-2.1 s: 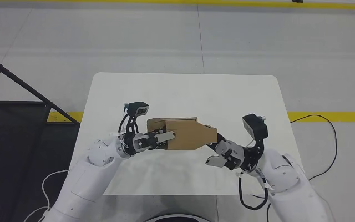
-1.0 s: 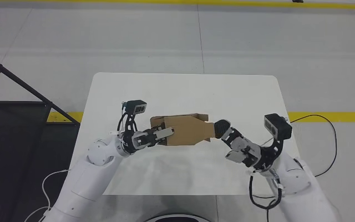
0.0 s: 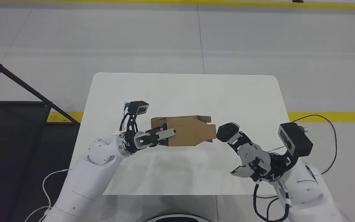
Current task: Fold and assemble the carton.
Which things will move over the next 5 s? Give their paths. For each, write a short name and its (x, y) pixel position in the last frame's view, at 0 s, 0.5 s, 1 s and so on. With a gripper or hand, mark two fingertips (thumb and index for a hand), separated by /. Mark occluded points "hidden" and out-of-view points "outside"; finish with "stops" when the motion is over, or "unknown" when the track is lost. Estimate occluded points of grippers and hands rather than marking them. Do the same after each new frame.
robot's right gripper: (235, 174)/(220, 126) (228, 175)/(216, 128) (219, 160)/(211, 124) (215, 159)/(206, 126) (239, 156)/(228, 119) (230, 134)/(232, 118) (220, 123)/(220, 122) (218, 141)/(218, 117) (212, 141)/(214, 118) (208, 131)/(209, 120) (205, 131)/(207, 122)

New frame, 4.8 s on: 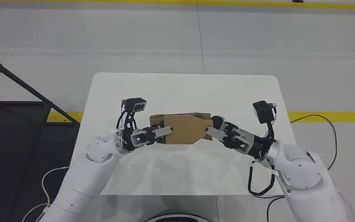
brown cardboard carton: (181, 128) (180, 129) (178, 129) (174, 129) (172, 129) (171, 129) (170, 128) stops
robot's left gripper: (173, 127)/(173, 128) (174, 128)/(174, 129) (174, 129)/(174, 129) (174, 129)/(173, 129) (174, 129)/(174, 129) (174, 129)/(174, 129) (174, 129)/(174, 129) (175, 132)/(175, 132) (180, 133)/(180, 133) stops
robot's right gripper: (206, 131)/(208, 121) (202, 132)/(204, 124) (197, 133)/(199, 126) (196, 129)/(198, 125) (194, 133)/(197, 126) (191, 136)/(193, 127) (190, 137)/(193, 127) (188, 140)/(192, 130) (187, 141)/(192, 130) (186, 143)/(191, 133) (185, 143)/(190, 134)

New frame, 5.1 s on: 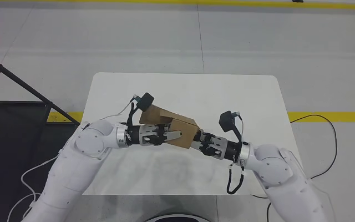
brown cardboard carton: (171, 126) (170, 126) (168, 125) (165, 125) (162, 127) (159, 127) (161, 127) (161, 130) (162, 132) (163, 134) (164, 136)
robot's left gripper: (183, 134)/(183, 134) (181, 134)/(181, 135) (179, 131)/(179, 131) (175, 136)/(175, 136) (175, 138)/(175, 138) (169, 141)/(169, 142) (169, 142)/(169, 143) (168, 143)/(168, 143) (167, 146)/(167, 147) (166, 149)/(166, 150) (167, 151)/(167, 152)
robot's right gripper: (185, 143)/(190, 134) (184, 144)/(190, 134) (191, 145)/(198, 132) (203, 144)/(209, 131) (204, 145)/(210, 132) (203, 146)/(209, 133) stops

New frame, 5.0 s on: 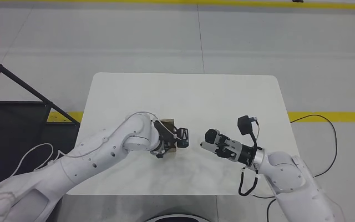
robot's left gripper: (167, 151)/(167, 152) (166, 152)/(166, 152) (166, 149)/(166, 153) (167, 145)/(167, 156) (165, 127)/(167, 162) (163, 115)/(168, 154) (145, 97)/(161, 139) (144, 100)/(162, 136) (134, 116)/(151, 141) (132, 123)/(147, 146) (125, 127)/(143, 133)
robot's right gripper: (201, 146)/(207, 133) (201, 146)/(207, 133) (201, 146)/(207, 133) (201, 147)/(207, 133) (202, 146)/(208, 133) (204, 141)/(213, 128) (205, 141)/(218, 124) (193, 146)/(214, 126) (178, 152)/(200, 126) (174, 152)/(196, 126) (172, 150)/(188, 130)

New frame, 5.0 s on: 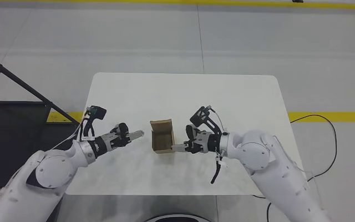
robot's left gripper: (125, 127)/(143, 133) (134, 130)/(135, 130) (148, 134)/(148, 134) (153, 132)/(153, 132) (157, 132)/(157, 132) (159, 132)/(159, 132) stops
robot's right gripper: (172, 150)/(188, 130) (177, 140)/(178, 138) (174, 137)/(175, 137) (169, 137)/(169, 137) (166, 138)/(166, 138) (164, 139)/(164, 139) (162, 139)/(163, 139) (162, 139)/(162, 139) (161, 138)/(162, 138) (162, 138)/(162, 138) (162, 135)/(162, 135)

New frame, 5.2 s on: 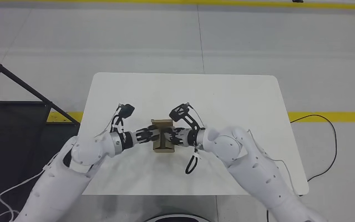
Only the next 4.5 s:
robot's left gripper: (160, 130)/(160, 130) (155, 124)/(156, 124) (153, 123)/(153, 123) (153, 123)/(153, 123) (153, 124)/(153, 124) (152, 125)/(152, 125) (151, 125)/(152, 125) (149, 122)/(149, 122) (146, 118)/(146, 118) (145, 118)/(145, 118)
robot's right gripper: (164, 134)/(164, 134) (162, 137)/(162, 136) (156, 135)/(156, 134) (157, 135)/(157, 135) (159, 136)/(159, 136) (159, 137)/(159, 136) (159, 137)/(159, 137) (158, 136)/(158, 136) (159, 136)/(160, 136) (156, 138)/(157, 138)

